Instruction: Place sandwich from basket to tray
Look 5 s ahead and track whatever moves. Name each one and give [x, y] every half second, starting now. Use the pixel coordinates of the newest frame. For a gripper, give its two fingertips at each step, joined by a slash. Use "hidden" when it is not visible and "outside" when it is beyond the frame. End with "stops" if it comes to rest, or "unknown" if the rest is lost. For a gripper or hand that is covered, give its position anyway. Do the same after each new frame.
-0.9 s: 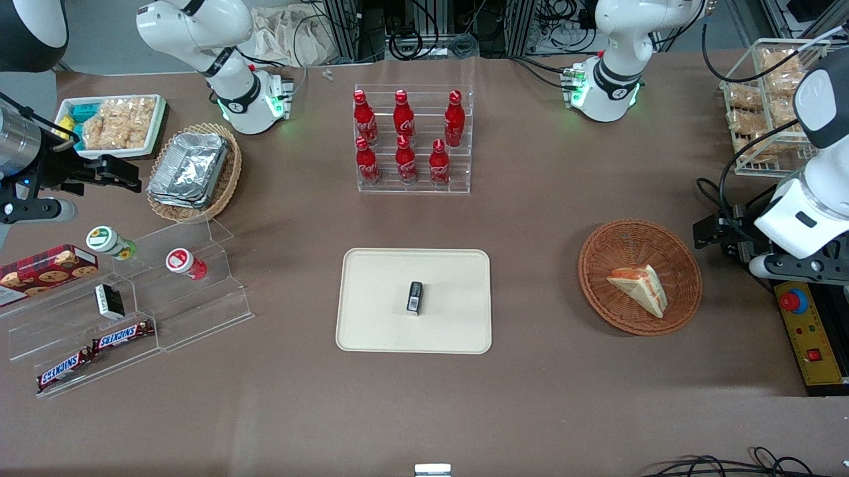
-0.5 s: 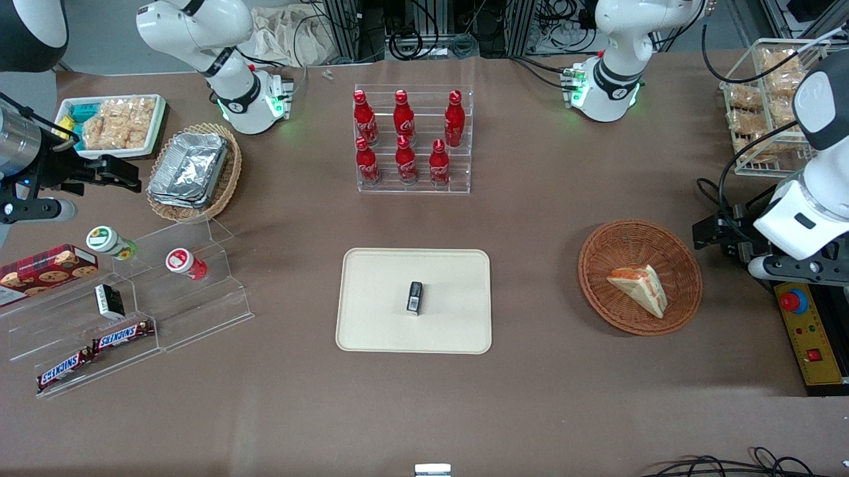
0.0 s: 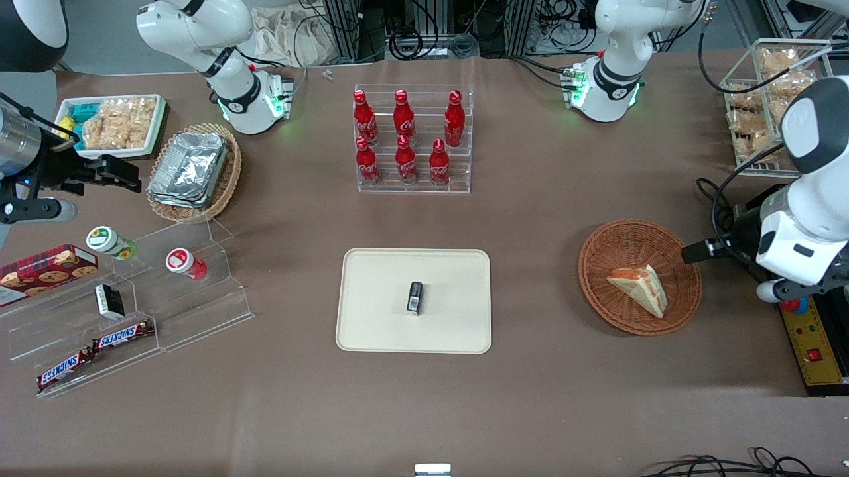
triangular sandwich: [641, 288] [641, 288] [641, 288] [641, 288] [641, 288] [643, 290] [654, 288] [645, 284] [568, 284] hidden hidden
gripper: [688, 268]/[733, 255] [672, 290]/[702, 264] [654, 304]/[677, 275] [643, 303]/[664, 273] [640, 295]/[660, 266] [639, 296]/[651, 278] [662, 294]/[667, 287] [652, 284]/[658, 278] [562, 281]/[570, 278] [490, 279]/[498, 279] [478, 279]/[486, 278]

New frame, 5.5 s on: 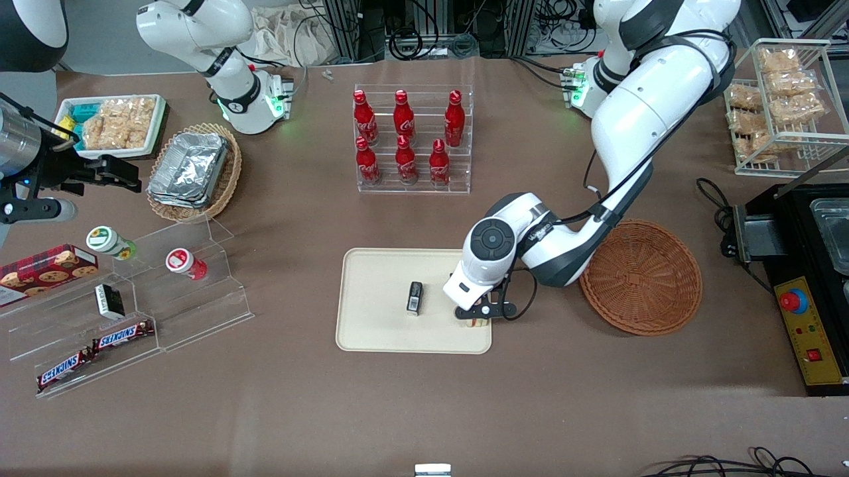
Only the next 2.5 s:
gripper: [472, 292]/[480, 291] [469, 298]/[479, 297] [458, 303]/[493, 301] [492, 300]/[534, 292] [563, 307]/[607, 295] [630, 299]/[676, 289]

